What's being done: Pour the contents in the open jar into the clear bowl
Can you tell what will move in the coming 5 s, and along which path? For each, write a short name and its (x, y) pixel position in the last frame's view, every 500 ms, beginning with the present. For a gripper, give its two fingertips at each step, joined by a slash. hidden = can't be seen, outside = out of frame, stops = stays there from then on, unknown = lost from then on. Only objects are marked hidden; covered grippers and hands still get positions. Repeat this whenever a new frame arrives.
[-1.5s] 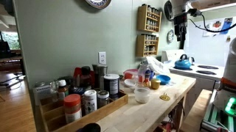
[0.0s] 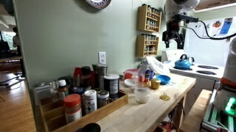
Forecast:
gripper: (179, 49)/(168, 48) (175, 52)/(163, 51) (166, 59)/(153, 55) (166, 59)/(153, 56) (162, 64)/(149, 61) (158, 70)/(146, 67) (155, 74)/(143, 71) (152, 77)/(140, 74) (150, 78)/(138, 75) (148, 78)/(137, 76) (149, 75)/(137, 74)

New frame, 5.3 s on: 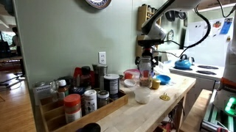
open glass jar with red label: (145, 72) (150, 65) (153, 67) (155, 68) (153, 67) (152, 68) (151, 69) (152, 69) (150, 70) (149, 71) (148, 71)
gripper: (152, 70)/(140, 70) (157, 64)/(143, 64) (159, 62)/(144, 63) (163, 66)/(148, 68) (161, 68)/(146, 69) (159, 70)/(146, 69) (158, 72)/(145, 70) (159, 71)/(146, 69) (158, 72)/(145, 70) (156, 71)/(143, 69) (155, 72)/(143, 70)

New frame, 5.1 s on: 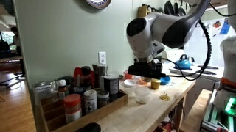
open glass jar with red label: (147, 71) (148, 71) (149, 70) (148, 70) (149, 71) (147, 71) (146, 72) (144, 71) (141, 71) stops
gripper: (155, 72)/(143, 70) (155, 71)/(143, 69) (156, 70)/(143, 68) (156, 71)/(143, 69) (156, 70)/(143, 68) (154, 70)/(142, 68) (153, 70)/(140, 68) (150, 71)/(138, 69) (147, 71)/(135, 70) stops

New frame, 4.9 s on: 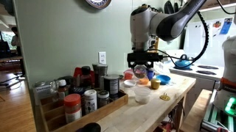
open glass jar with red label: (140, 70) (140, 70) (139, 70) (138, 70) (136, 72) (133, 72) (131, 76) (129, 79) stops
gripper: (146, 72)/(134, 72) (147, 72)/(134, 71) (146, 72)/(134, 71) (144, 69)/(132, 69) (143, 71)/(132, 70) (140, 69)/(129, 68) (139, 74)/(127, 72) (134, 78)/(124, 76) (135, 77)/(124, 74) (136, 68)/(125, 65) (143, 58)/(130, 55)

